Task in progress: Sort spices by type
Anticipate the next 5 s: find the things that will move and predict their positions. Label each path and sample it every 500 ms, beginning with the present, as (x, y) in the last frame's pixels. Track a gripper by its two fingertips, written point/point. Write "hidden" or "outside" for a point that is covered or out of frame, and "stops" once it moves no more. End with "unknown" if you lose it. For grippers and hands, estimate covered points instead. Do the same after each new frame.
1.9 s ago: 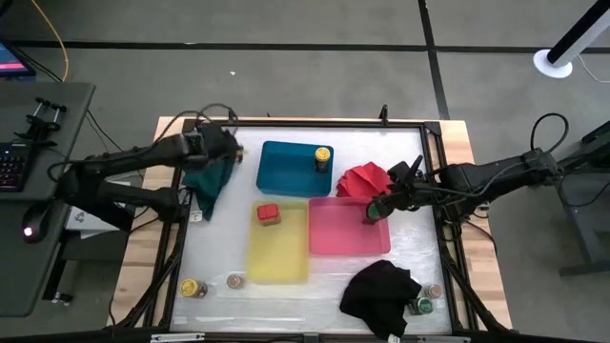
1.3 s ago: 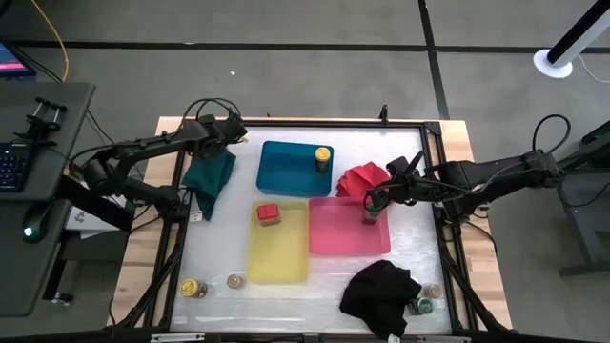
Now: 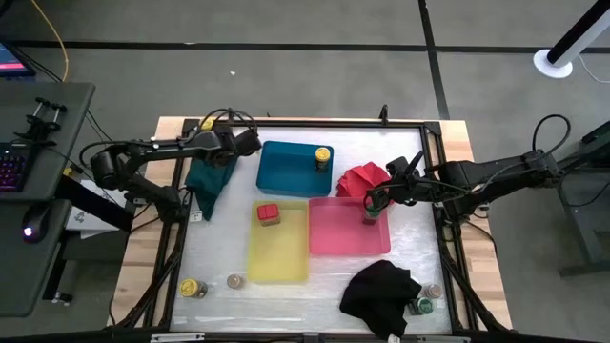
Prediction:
red-lidded spice tin: hidden (227, 150) hidden hidden hidden (240, 172) stops
robot's left gripper: (234, 144)/(234, 144) (222, 137)/(222, 137) (228, 145)/(228, 145) (242, 156)/(242, 156) (240, 178)/(240, 178) (233, 165)/(233, 165) (222, 157)/(232, 159) (232, 167)/(249, 170) (231, 163)/(248, 165) stops

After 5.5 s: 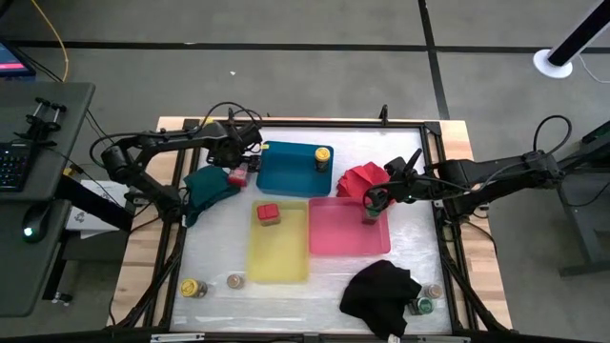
red-lidded spice tin: (239, 172) (239, 172) (237, 171) (233, 161) (255, 152) (270, 138) (285, 124) (294, 116) (295, 118) (299, 117) (310, 106)
robot's left gripper: (231, 166)/(250, 169) (230, 171)/(249, 176) (230, 171)/(246, 176) (222, 155)/(237, 159) (260, 155)/(271, 159) (297, 117)/(293, 109) (303, 116)/(295, 107) (306, 122)/(295, 115) (307, 127)/(297, 121) stops
robot's right gripper: (366, 193)/(379, 186) (366, 193)/(379, 186) (366, 193)/(379, 186) (354, 190)/(365, 183) (342, 178)/(349, 172) (312, 168)/(324, 155) (297, 140)/(317, 124) (291, 140)/(310, 122) (289, 133)/(308, 115) (294, 129)/(309, 116) (302, 122)/(317, 110)

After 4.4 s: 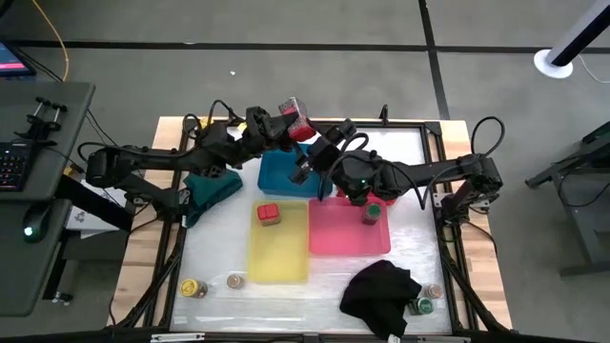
red-lidded spice tin: (296, 119) (308, 108) (325, 122) hidden hidden hidden (291, 212) stops
robot's left gripper: (309, 128)/(300, 121) (310, 130)/(299, 125) (299, 149)/(300, 153) (242, 171)/(252, 178) (239, 186)/(249, 190) stops
robot's right gripper: (294, 129)/(309, 116) (299, 125)/(314, 112) (327, 116)/(342, 104) (313, 203)/(319, 191) (292, 223)/(298, 211) (295, 219)/(301, 208) (291, 220)/(297, 209) (288, 222)/(294, 211) (288, 226)/(294, 215) (289, 220)/(293, 209) (290, 229)/(294, 214)

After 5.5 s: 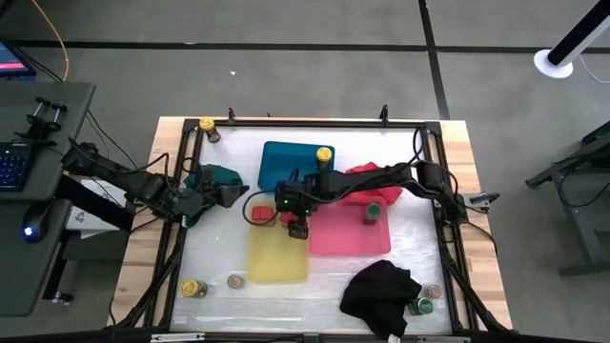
robot's left gripper: (239, 184)/(248, 187) (238, 184)/(248, 187) (239, 184)/(248, 187) (239, 184)/(248, 187) (239, 184)/(248, 187) (240, 189)/(249, 195) (256, 211)/(261, 220) (242, 212)/(244, 234) (233, 221)/(239, 241) (228, 162)/(246, 167) (204, 116)/(222, 112)
robot's right gripper: (289, 225)/(291, 209) (297, 224)/(297, 213) (297, 228)/(297, 228) (302, 224)/(302, 224) (294, 218)/(294, 218) (297, 220)/(297, 220) (316, 205)/(316, 205) (359, 165)/(359, 165) (391, 166)/(391, 166) (391, 159)/(391, 159) (394, 140)/(394, 140)

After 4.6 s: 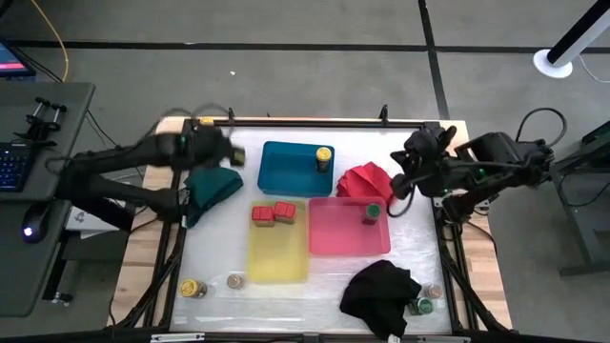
yellow-capped spice jar: (210, 130) (210, 130) (210, 130) (210, 130) (210, 130) (220, 123) (245, 105) (280, 117) (299, 158) (306, 164) (307, 163)
robot's left gripper: (220, 148)/(239, 150) (203, 116)/(222, 112) (198, 116)/(215, 108) (199, 124)/(215, 115) (200, 127)/(215, 118) (204, 125)/(213, 120) (214, 110)/(222, 104) (290, 133)/(297, 140) (305, 155)/(308, 167) (308, 154)/(311, 165) (309, 152)/(313, 166)
robot's right gripper: (392, 155)/(392, 155) (394, 137)/(394, 137) (400, 122)/(400, 122) (401, 120)/(401, 120) (401, 121)/(401, 120) (400, 122)/(400, 122) stops

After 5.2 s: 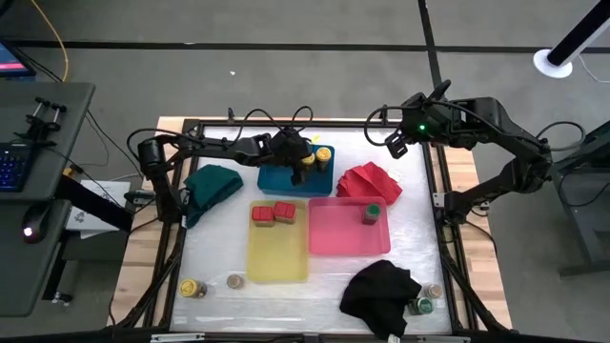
robot's left gripper: (309, 151)/(313, 167) (305, 139)/(310, 155) (307, 140)/(312, 155) (301, 121)/(307, 130) (303, 128)/(303, 128) (307, 131)/(307, 131) (307, 136)/(307, 136) (306, 142)/(306, 142) stops

